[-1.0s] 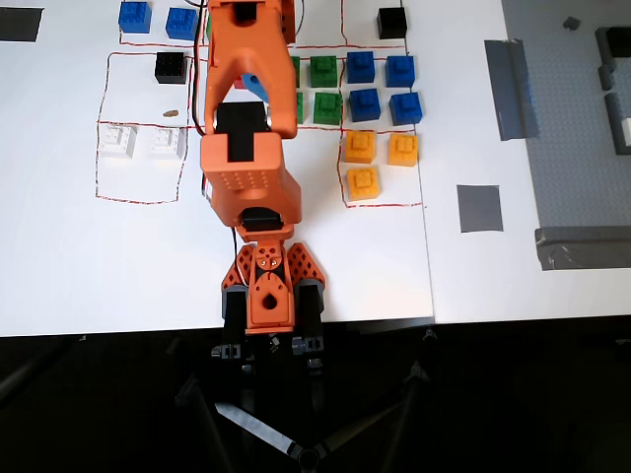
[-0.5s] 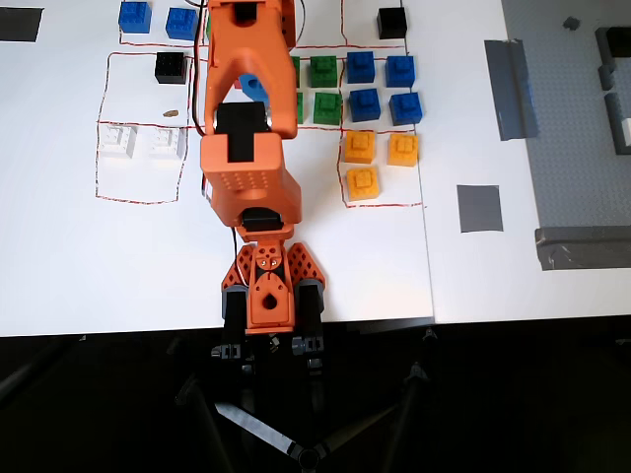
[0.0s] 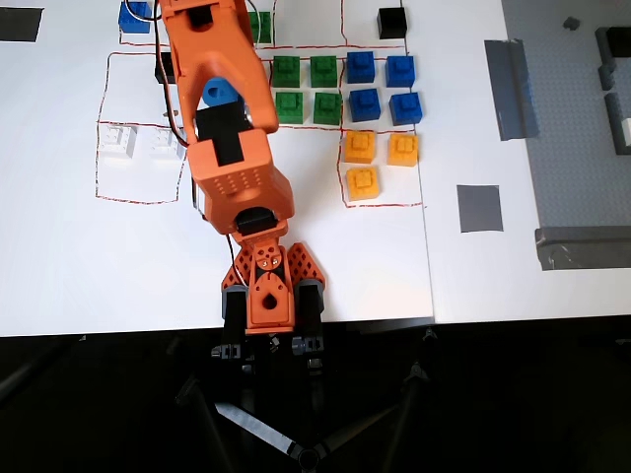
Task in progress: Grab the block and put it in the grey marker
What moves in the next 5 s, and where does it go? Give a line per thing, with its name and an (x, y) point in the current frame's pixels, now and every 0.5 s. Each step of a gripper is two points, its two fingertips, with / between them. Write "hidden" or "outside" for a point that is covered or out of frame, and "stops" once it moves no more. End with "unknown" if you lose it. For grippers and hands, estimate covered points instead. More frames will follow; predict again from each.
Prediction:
robot gripper: (237, 108)/(205, 115) (202, 114)/(172, 131) (180, 99)/(150, 117) (164, 83)/(135, 101) (172, 65)/(142, 82) (178, 61)/(149, 78) (183, 62)/(153, 78) (183, 62)/(155, 78) (183, 63)/(157, 76) (186, 46)/(161, 57) (262, 46)/(235, 48)

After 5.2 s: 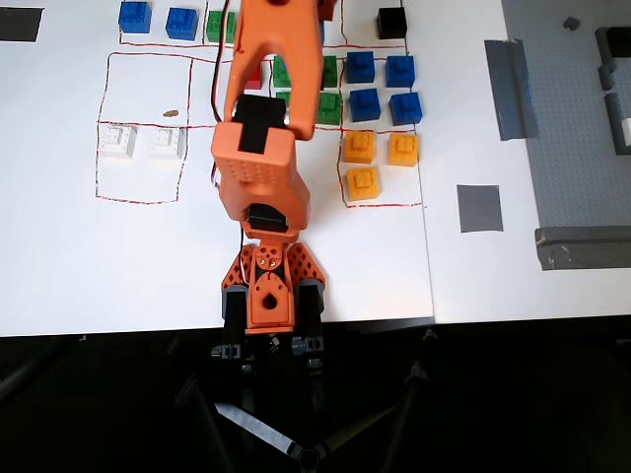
black block: hidden (414, 131) hidden hidden hidden hidden (500, 207) stops
robot gripper: (312, 51)/(284, 48) (423, 141)/(405, 120) (483, 200)/(472, 174) (493, 211)/(484, 186) (501, 219)/(494, 193) (496, 211)/(487, 183) (470, 191)/(455, 163) (373, 138)/(345, 120) (299, 112)/(268, 107) (274, 108)/(243, 108) (264, 108)/(233, 110)

